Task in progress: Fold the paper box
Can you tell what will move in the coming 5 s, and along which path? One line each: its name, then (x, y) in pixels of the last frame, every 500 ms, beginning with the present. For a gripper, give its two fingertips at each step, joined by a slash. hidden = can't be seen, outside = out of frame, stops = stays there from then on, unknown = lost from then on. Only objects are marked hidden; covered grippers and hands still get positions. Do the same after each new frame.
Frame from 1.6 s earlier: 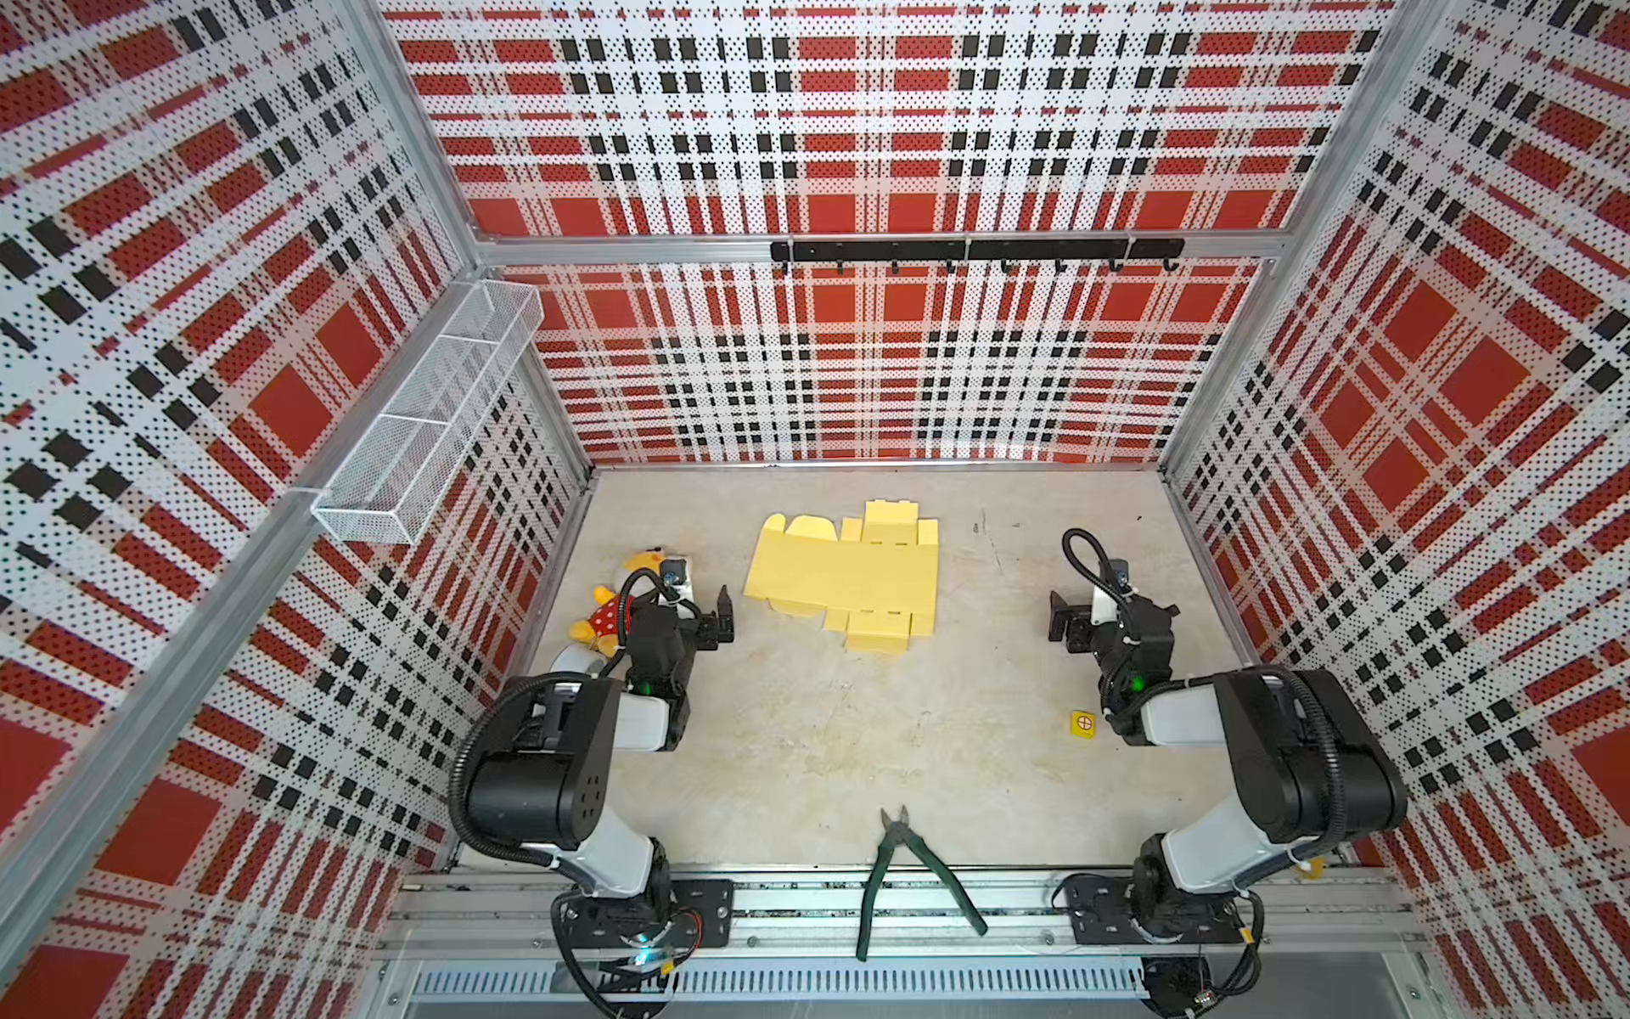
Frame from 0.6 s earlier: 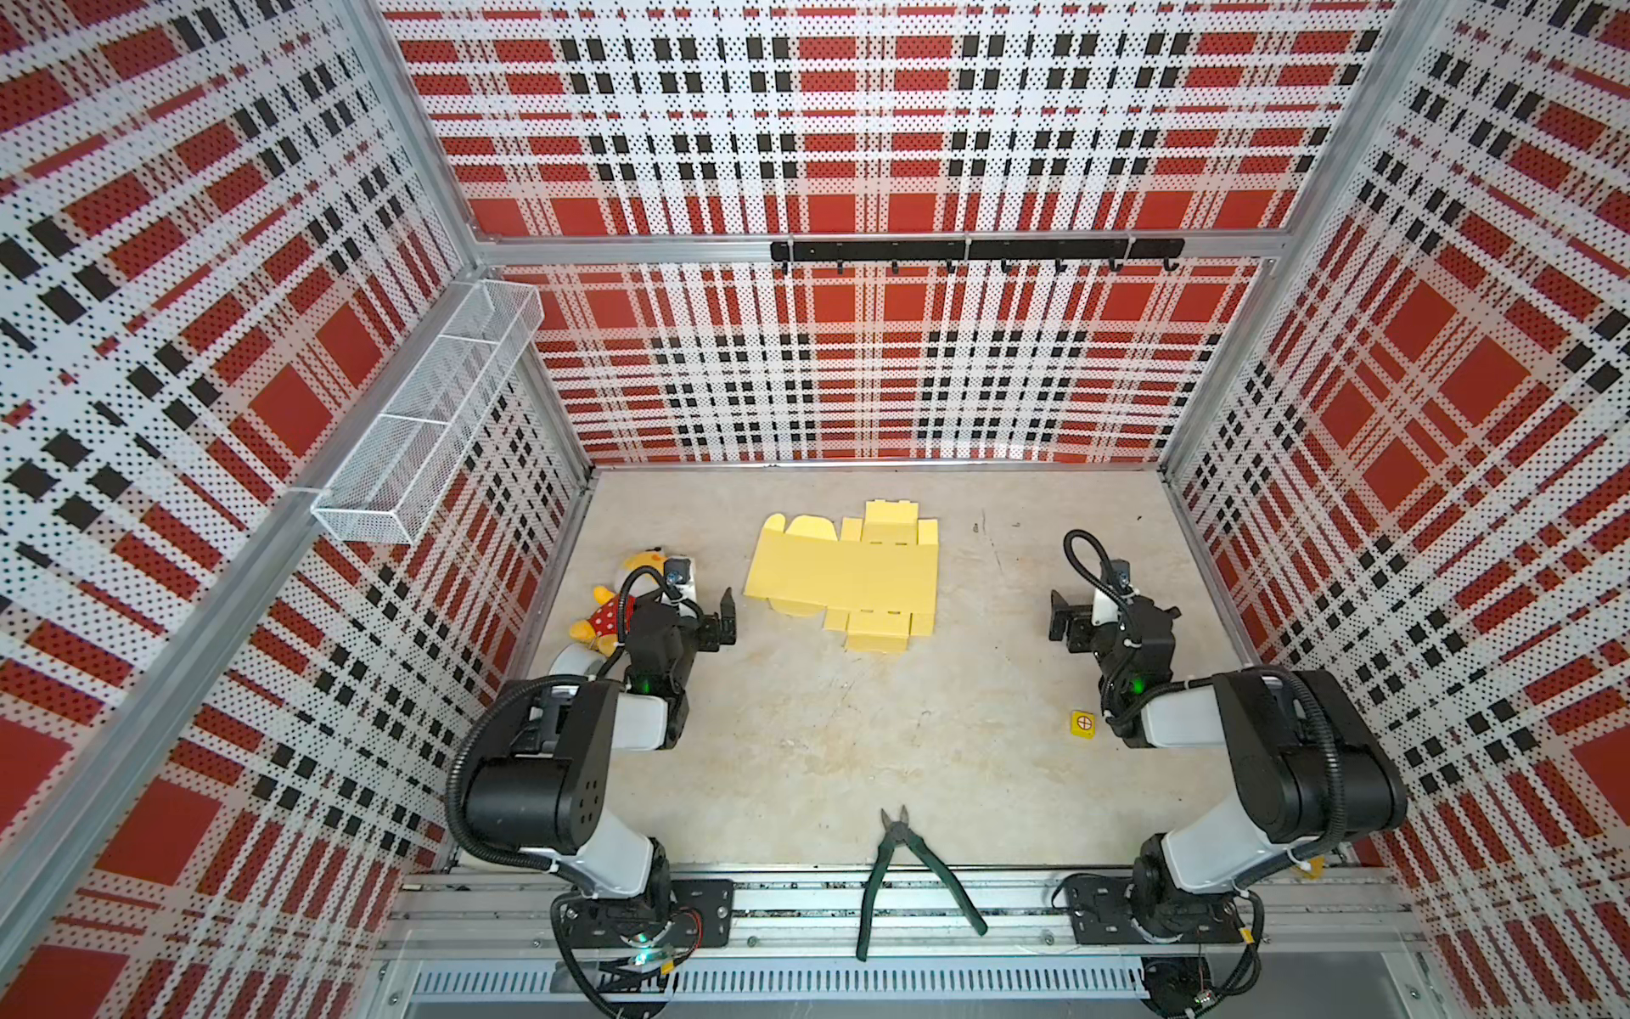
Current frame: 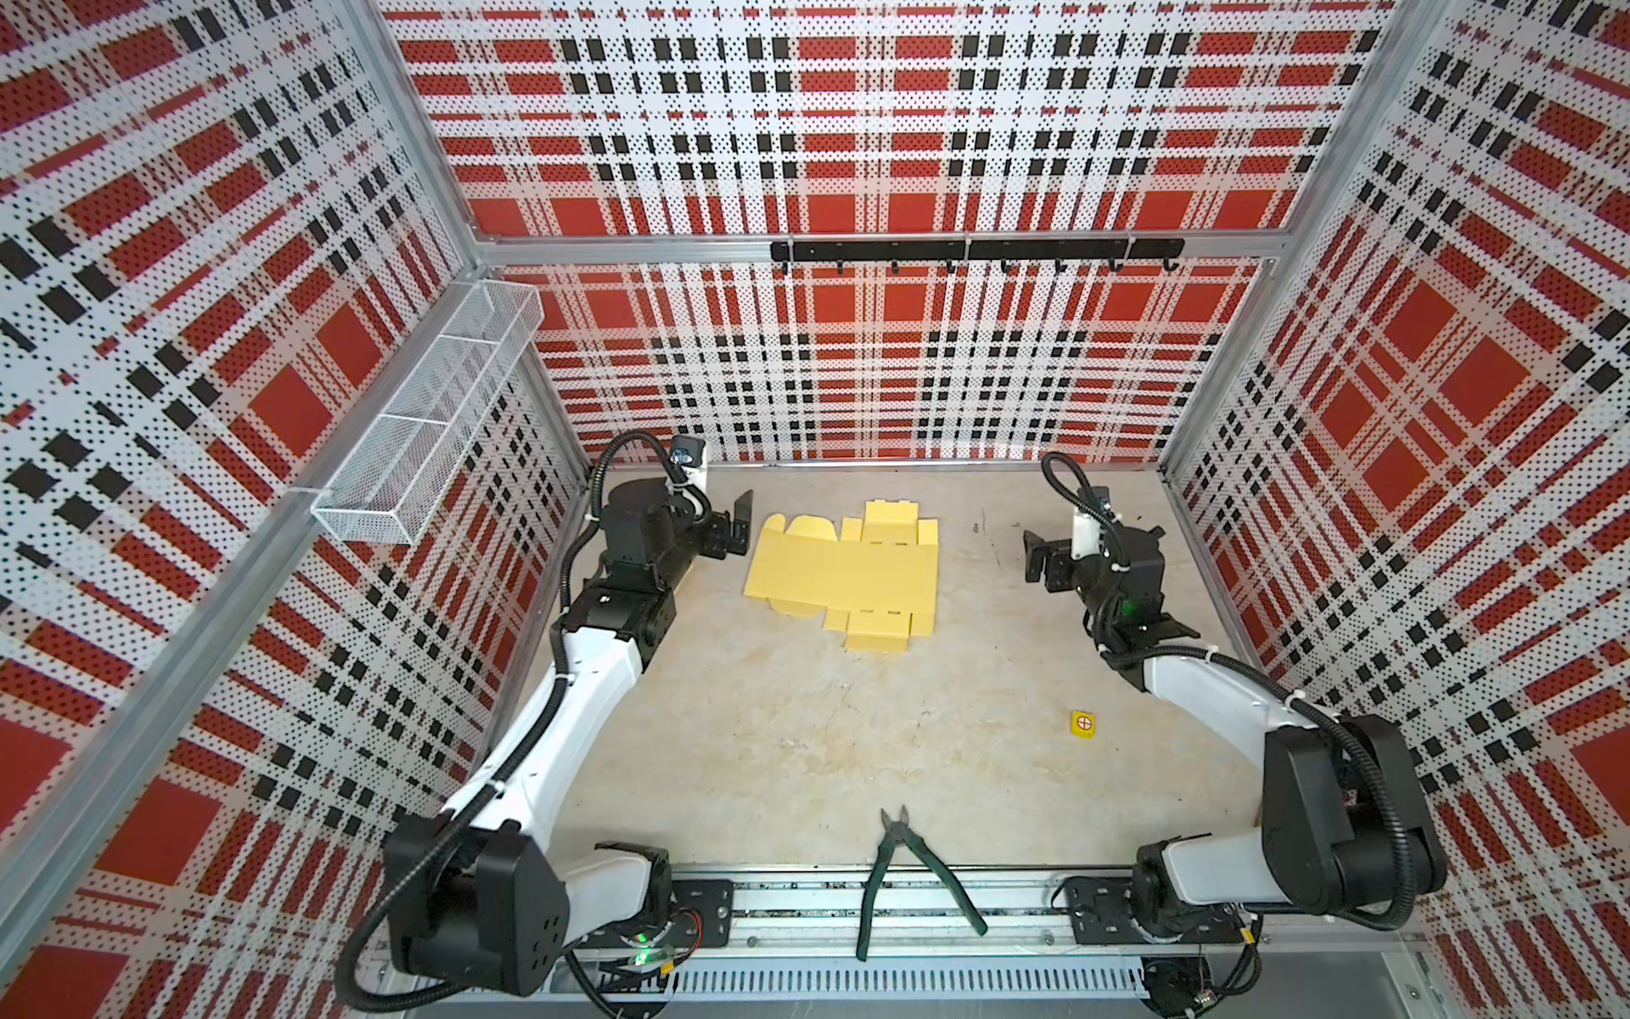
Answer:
yellow paper box: (853, 573) (853, 573) (853, 573) (851, 575) (848, 578) (868, 592) (866, 626) (870, 624) (876, 622) (881, 641) (883, 639)
robot's left gripper: (679, 482)/(745, 496) (681, 561)/(739, 555) (689, 579)/(744, 567) (693, 579)/(747, 566) (692, 578)/(745, 564) (695, 546)/(750, 539) (707, 549)/(759, 546) (725, 555)/(774, 557) (741, 561)/(787, 576) (758, 573)/(789, 590) (759, 575)/(788, 590)
robot's right gripper: (1025, 536)/(1085, 528) (946, 535)/(991, 545) (918, 571)/(946, 587) (914, 576)/(926, 585) (926, 584)/(926, 584) (944, 561)/(944, 561) (943, 591)/(943, 591) (934, 566)/(934, 566) (921, 549)/(921, 549) (906, 562)/(906, 562) (905, 557)/(905, 557)

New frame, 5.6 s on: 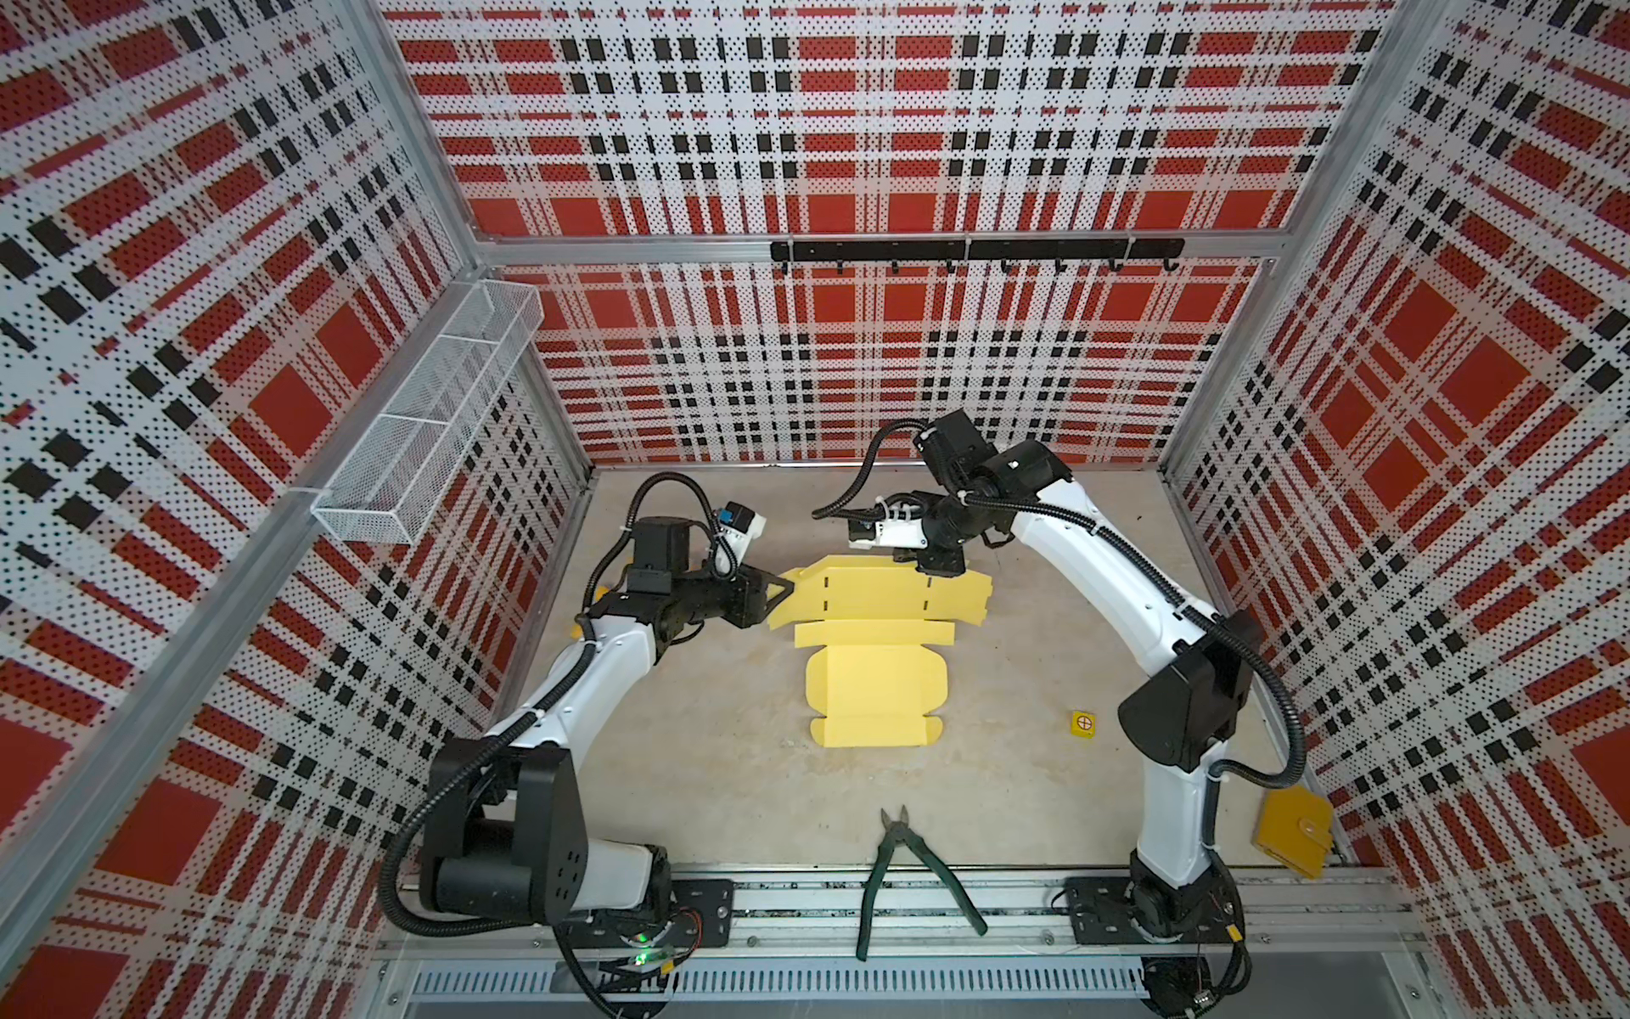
yellow paper box: (876, 645) (861, 662) (847, 628) stops
robot's left gripper: (776, 580)/(793, 588) (783, 583)/(786, 584) (774, 557)/(775, 557) stops
robot's right gripper: (896, 561)/(896, 561) (891, 579)/(888, 536) (864, 506)/(910, 459) (817, 468)/(862, 461) (803, 495)/(841, 495) (809, 511)/(844, 509) (786, 522)/(826, 525) (810, 545)/(836, 547) (830, 547)/(849, 550) (837, 544)/(853, 547) (844, 540)/(861, 544)

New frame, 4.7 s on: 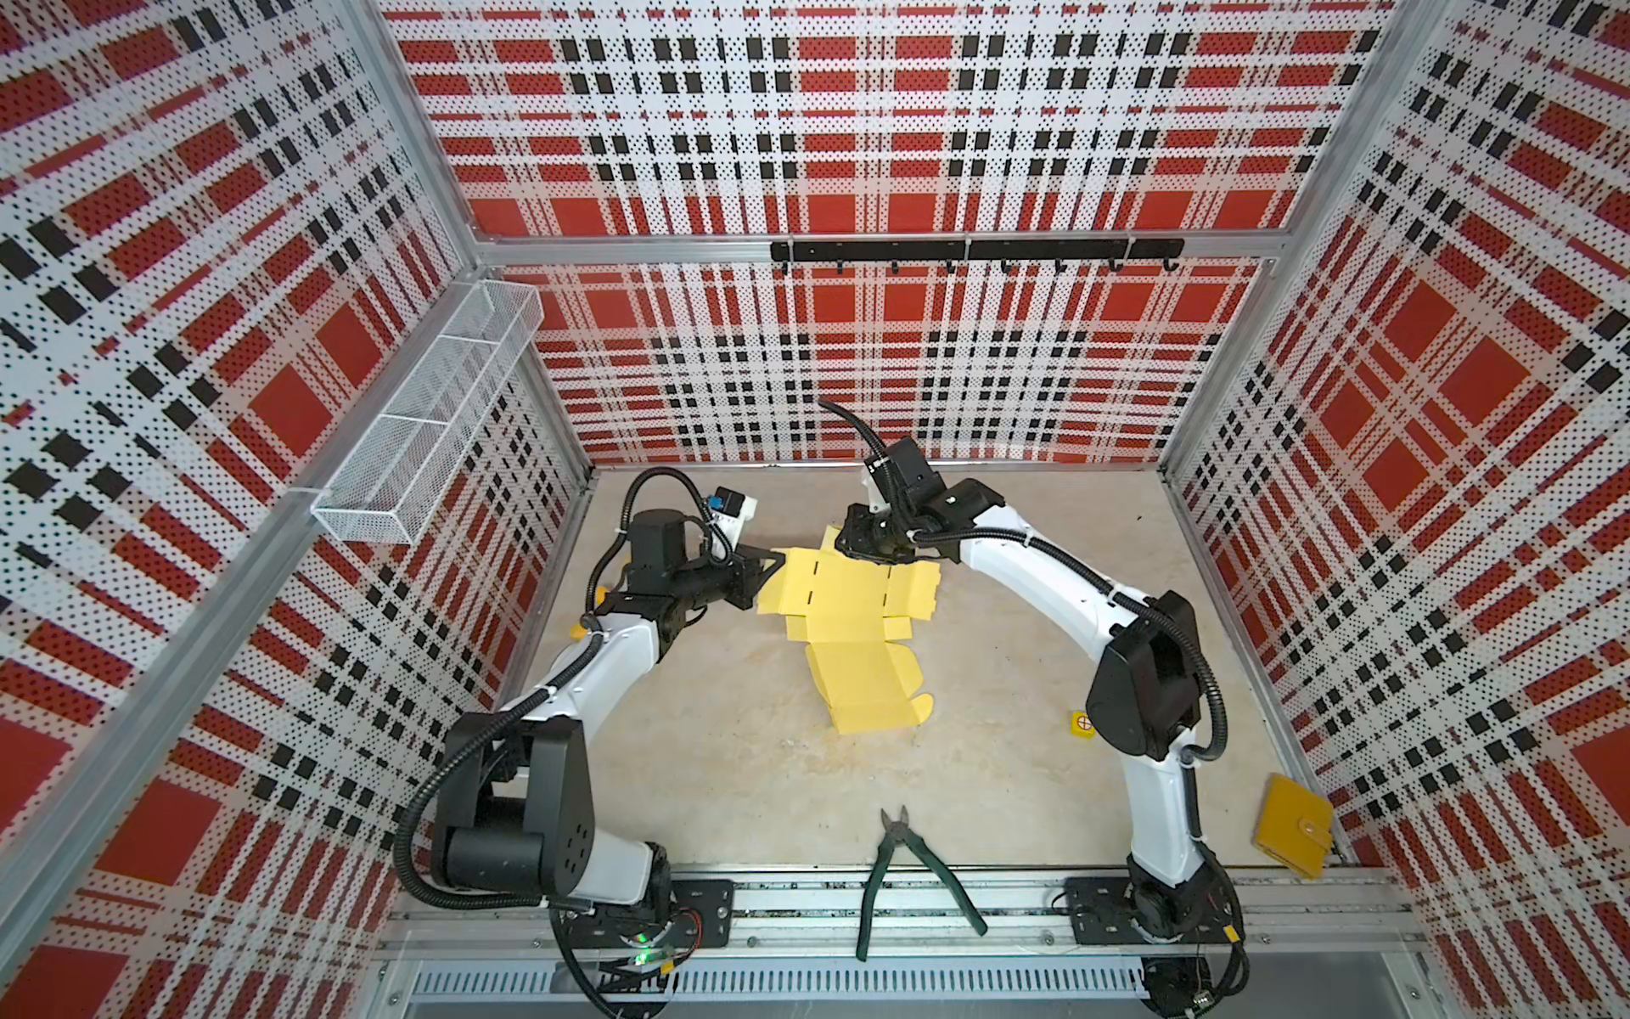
yellow paper box: (858, 624) (856, 620) (853, 618) (853, 613) (856, 608) (856, 606) (856, 604) (856, 604) (856, 599) (868, 609) (891, 606)
robot's left gripper: (780, 557)/(780, 557) (779, 559)/(780, 559) (778, 557)/(779, 557) (771, 547)/(772, 547) (773, 547)/(773, 547) (773, 547)/(773, 547) (773, 547)/(773, 547) (773, 547)/(774, 547) (775, 548)/(775, 548) (790, 548)/(790, 548) (820, 534)/(822, 538)
robot's right gripper: (840, 542)/(857, 545) (840, 543)/(858, 547) (841, 551)/(858, 555) (821, 593)/(853, 591) (781, 624)/(825, 612) (779, 619)/(815, 610) (808, 615)/(831, 612) (816, 608)/(837, 607) (821, 608)/(840, 608) (831, 608)/(856, 608) (916, 528)/(950, 529)

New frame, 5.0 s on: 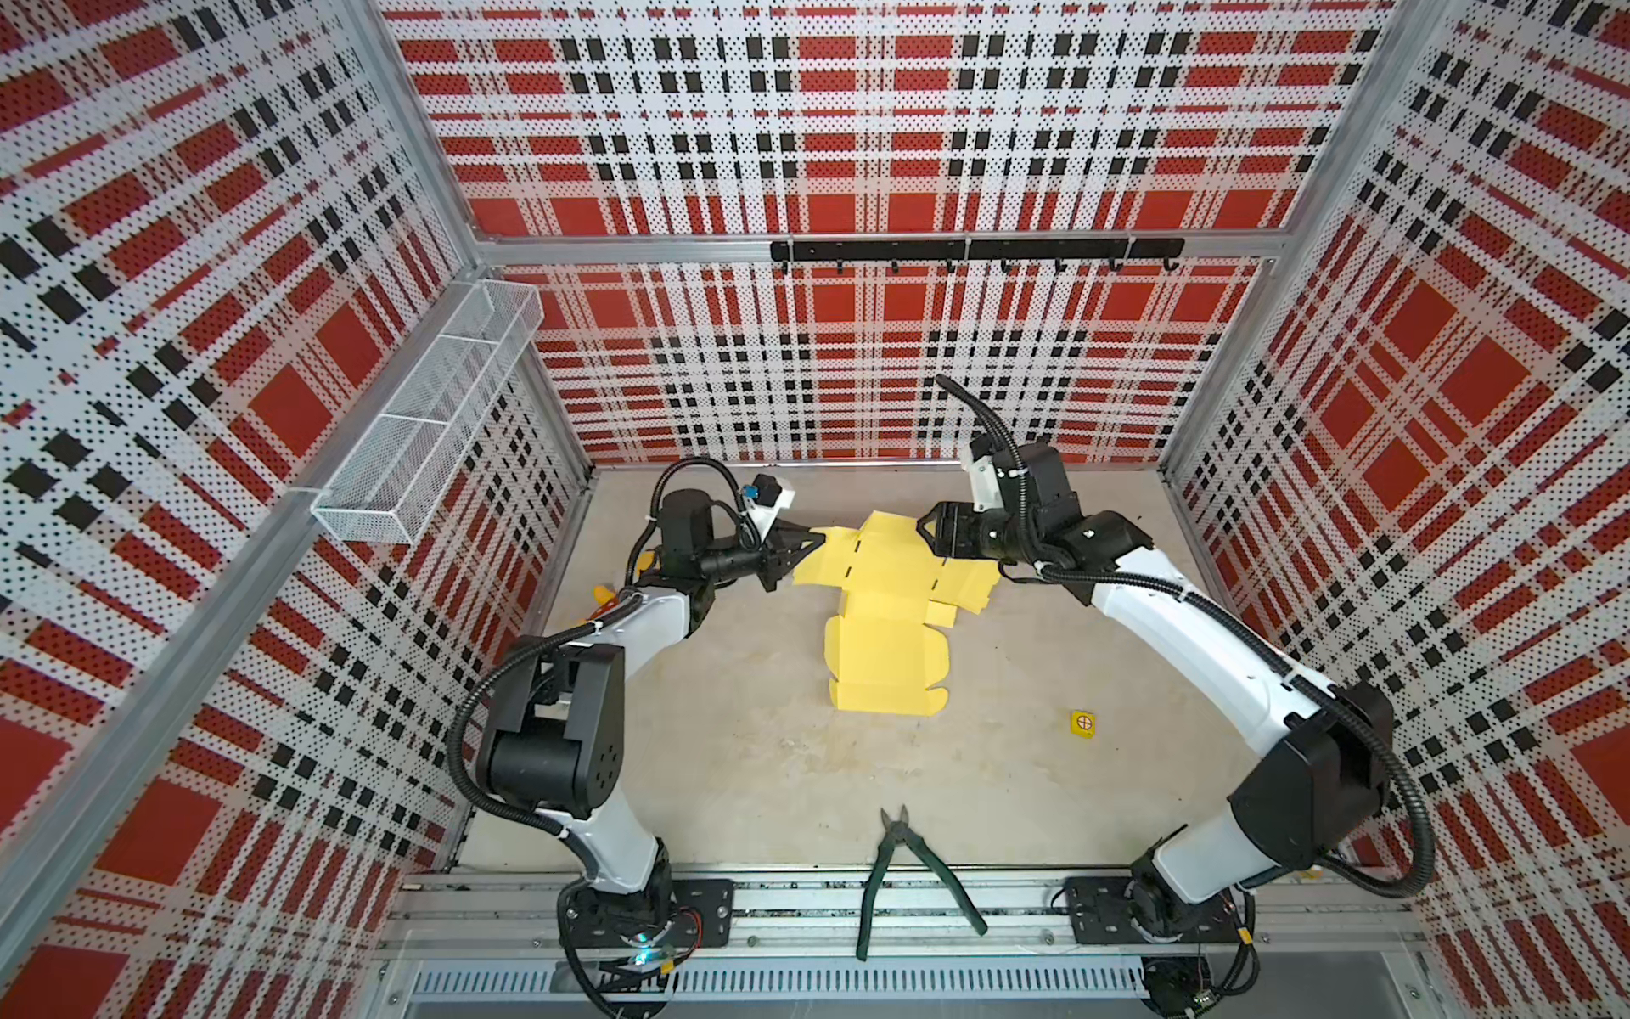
yellow paper box: (891, 606) (868, 631) (856, 645) (871, 642) (906, 646) (932, 671) (933, 681) (924, 666) (925, 670) (921, 657) (919, 654)
robot's left gripper: (820, 534)/(822, 538) (823, 527)/(825, 531) (825, 534)/(826, 535) (817, 524)/(824, 538) (761, 477)/(774, 500) (748, 526)/(774, 554) (775, 568)/(790, 607) (786, 565)/(796, 607) (804, 581)/(804, 622) (809, 599)/(806, 627) (813, 607)/(806, 638)
robot's right gripper: (916, 528)/(950, 529) (921, 552)/(943, 515) (907, 578)/(917, 546) (914, 583)/(914, 583) (948, 568)/(948, 568) (923, 590)/(922, 590) (928, 611)/(928, 610) (921, 591)/(921, 591) (914, 596)/(914, 596) stops

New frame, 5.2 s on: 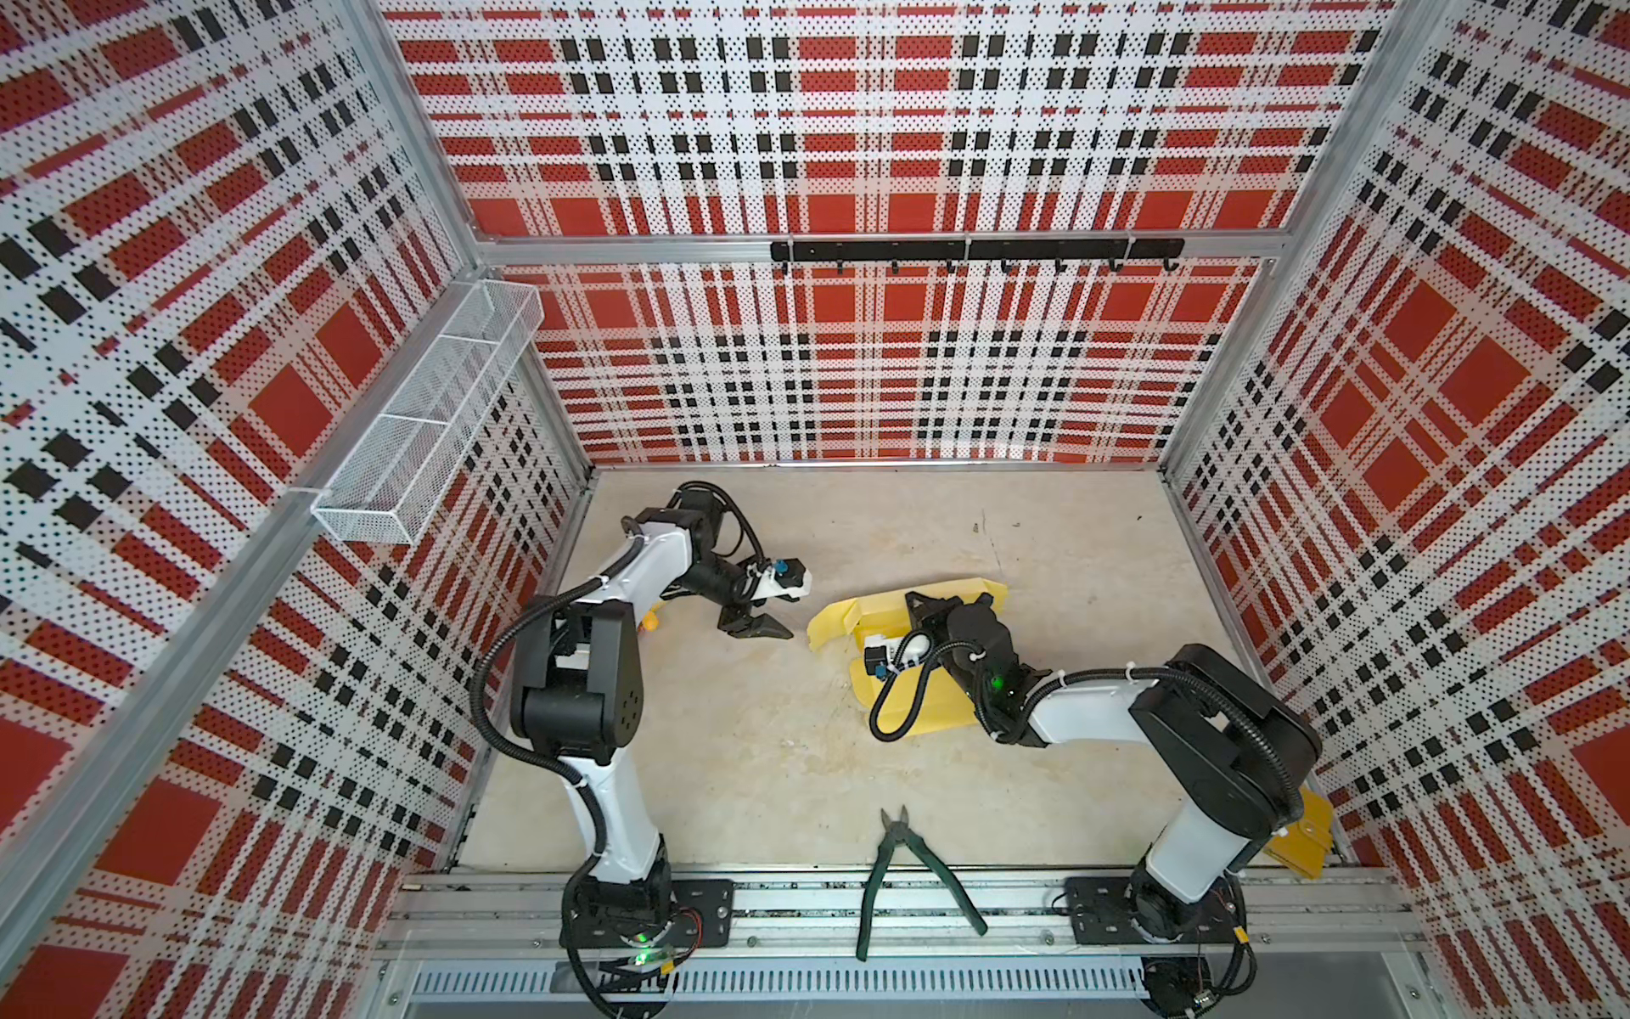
robot's left gripper: (798, 601)/(791, 636) (820, 602)/(812, 627) (839, 607)/(836, 621) (845, 608)/(842, 624) (845, 594)/(844, 616) (849, 585)/(850, 606) (857, 585)/(859, 606) (883, 579)/(888, 600) (890, 567)/(897, 585) (884, 593)/(892, 608) (884, 601)/(895, 615)
robot's right gripper: (908, 598)/(908, 598) (908, 599)/(908, 599) (907, 592)/(907, 592) (903, 582)/(903, 582) (903, 580)/(903, 580) (904, 576)/(904, 576) (917, 578)/(917, 578) (935, 575)/(935, 575) stops

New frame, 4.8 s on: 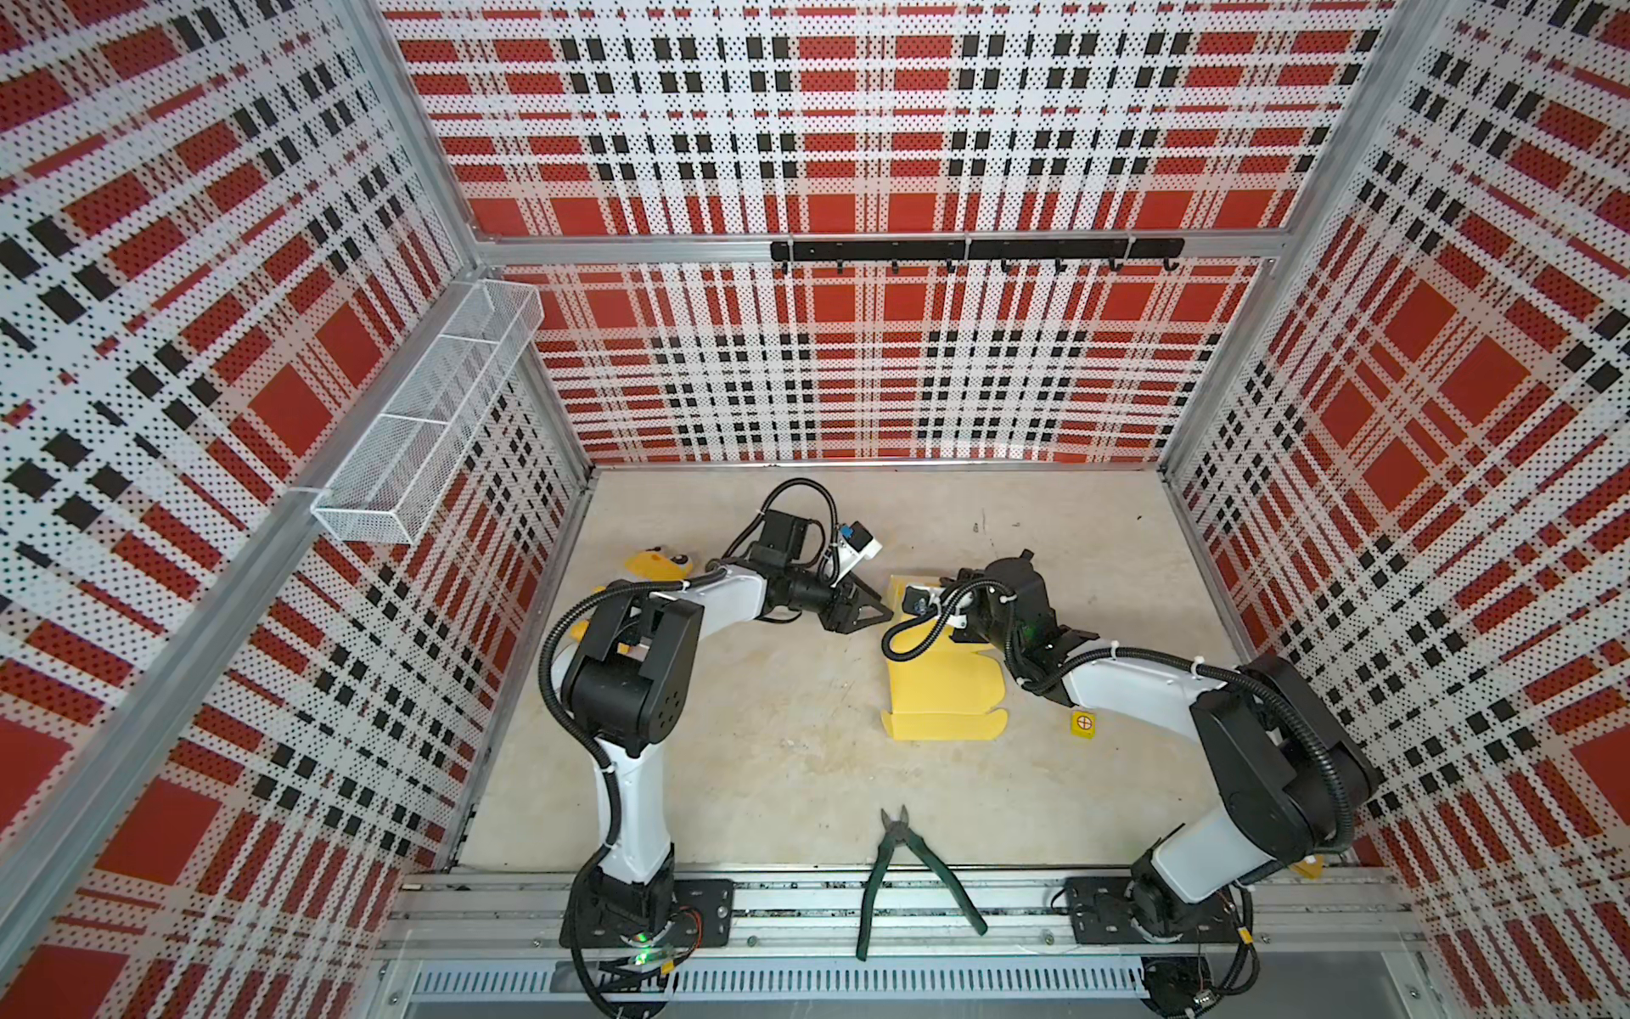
robot's right gripper: (940, 584)/(940, 584) (944, 580)/(944, 580) (941, 580)/(941, 580) (938, 581)/(938, 581) (928, 588)/(928, 588) (923, 595)/(923, 595) (920, 602)/(920, 602) (920, 603)/(920, 603) (928, 605)/(928, 605) stops

